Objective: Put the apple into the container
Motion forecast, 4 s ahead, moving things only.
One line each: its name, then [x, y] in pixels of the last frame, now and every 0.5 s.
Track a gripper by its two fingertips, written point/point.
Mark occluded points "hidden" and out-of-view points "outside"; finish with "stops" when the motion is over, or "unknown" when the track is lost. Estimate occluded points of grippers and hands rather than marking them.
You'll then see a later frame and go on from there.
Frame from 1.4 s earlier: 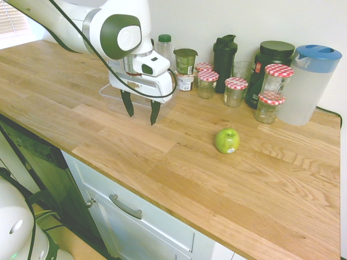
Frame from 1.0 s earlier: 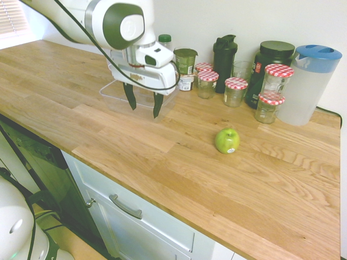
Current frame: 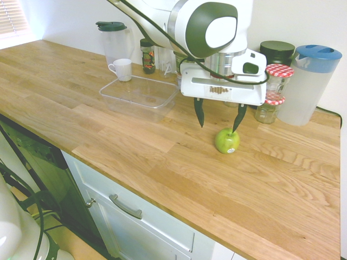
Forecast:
green apple: [227, 141] [227, 141] [227, 141] [228, 141] [230, 129] [176, 68] [143, 81] [137, 92] [139, 96]
gripper: [233, 129]/[204, 124] [244, 136]/[216, 131] [242, 141]/[215, 136] [242, 141]/[215, 136] [241, 132]/[219, 127] [195, 68]/[175, 65] [149, 80]/[133, 78] [146, 93]/[132, 91] [148, 93]/[132, 90]

